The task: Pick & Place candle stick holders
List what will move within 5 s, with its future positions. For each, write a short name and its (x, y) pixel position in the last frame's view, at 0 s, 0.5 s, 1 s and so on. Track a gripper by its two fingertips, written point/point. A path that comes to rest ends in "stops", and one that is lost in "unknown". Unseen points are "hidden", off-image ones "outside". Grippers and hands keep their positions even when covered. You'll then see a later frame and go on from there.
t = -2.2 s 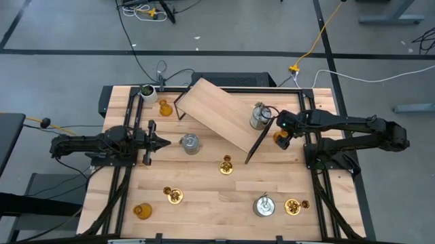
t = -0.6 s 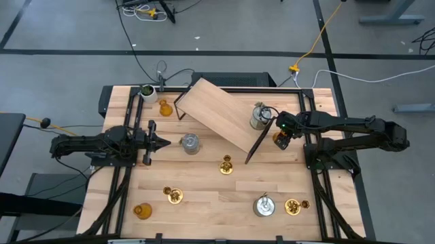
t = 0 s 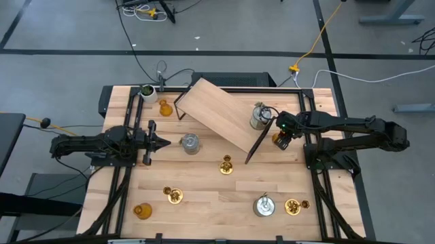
amber glass candle holder: (279, 138) (279, 140) (283, 139) (287, 136) (288, 131) (285, 127) (285, 126) (284, 123) (286, 116) (291, 106) (297, 96)
robot's right gripper: (280, 136)/(284, 131) (280, 138)/(284, 133) (284, 138)/(288, 132) (290, 133)/(294, 127) (291, 127)/(296, 121) (288, 125)/(292, 119) (288, 125)/(292, 119) (287, 121)/(291, 115) (289, 114)/(294, 108) (295, 103)/(301, 98) (299, 96)/(305, 90)

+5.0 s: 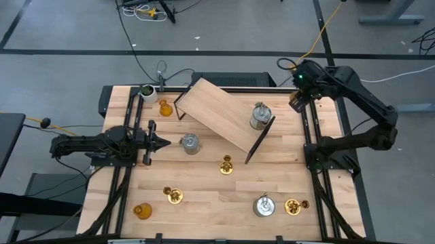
amber glass candle holder: (297, 96) (277, 88) (257, 84) (239, 92) (231, 103) (231, 106) (232, 106) (234, 103) (233, 103) stops
robot's right gripper: (299, 96)/(305, 90) (286, 84)/(291, 78) (260, 83)/(264, 76) (241, 90)/(244, 84) (233, 102)/(236, 96) (234, 105)/(237, 98) (234, 105)/(237, 98) (236, 103)/(239, 96) (234, 102)/(237, 95) (232, 100)/(235, 93) (230, 100)/(233, 92)

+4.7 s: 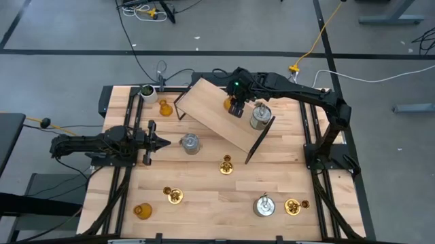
robot's right gripper: (231, 100)/(234, 93) (230, 99)/(233, 92) (231, 100)/(234, 93) (232, 100)/(235, 93) (231, 100)/(236, 92) (228, 102)/(234, 90) (236, 98)/(242, 85) (241, 104)/(244, 97) (243, 105)/(243, 104) (245, 98)/(245, 98) (248, 100)/(248, 99)

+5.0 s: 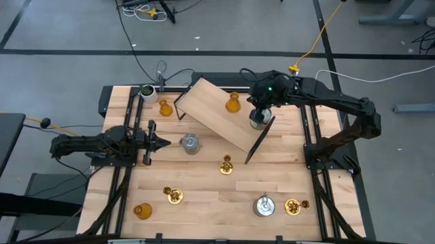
robot's right gripper: (248, 100)/(248, 99) (246, 112)/(246, 112) (245, 134)/(245, 134) (249, 162)/(249, 161) (259, 193)/(257, 190) (268, 212)/(261, 200) (270, 221)/(258, 201) (269, 223)/(257, 202) (272, 220)/(260, 201) (270, 219)/(258, 201) (272, 217)/(260, 199)

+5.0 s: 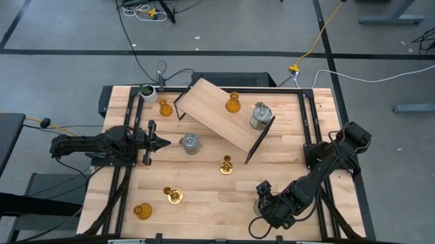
silver metal candle holder: (264, 206) (264, 206) (264, 206) (261, 206) (256, 205) (252, 195) (248, 178) (245, 160) (243, 148) (242, 140) (242, 133)
robot's right gripper: (272, 217)/(260, 199) (271, 217)/(259, 199) (271, 216)/(260, 200) (270, 219)/(260, 202) (265, 218)/(255, 199) (260, 207)/(252, 186) (256, 193)/(250, 172) (250, 176)/(245, 155) (241, 149)/(242, 129) (242, 143)/(243, 124) (241, 140)/(243, 123)

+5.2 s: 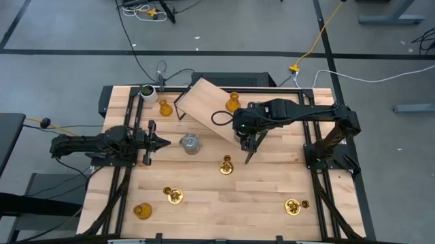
robot's right gripper: (241, 140)/(244, 122) (243, 140)/(245, 122) (244, 140)/(246, 122) (244, 141)/(247, 123) (244, 141)/(246, 123) (244, 141)/(246, 122) (246, 140)/(248, 121) (249, 136)/(251, 120) (251, 134)/(251, 127) (251, 132)/(251, 131) (254, 132)/(254, 132)

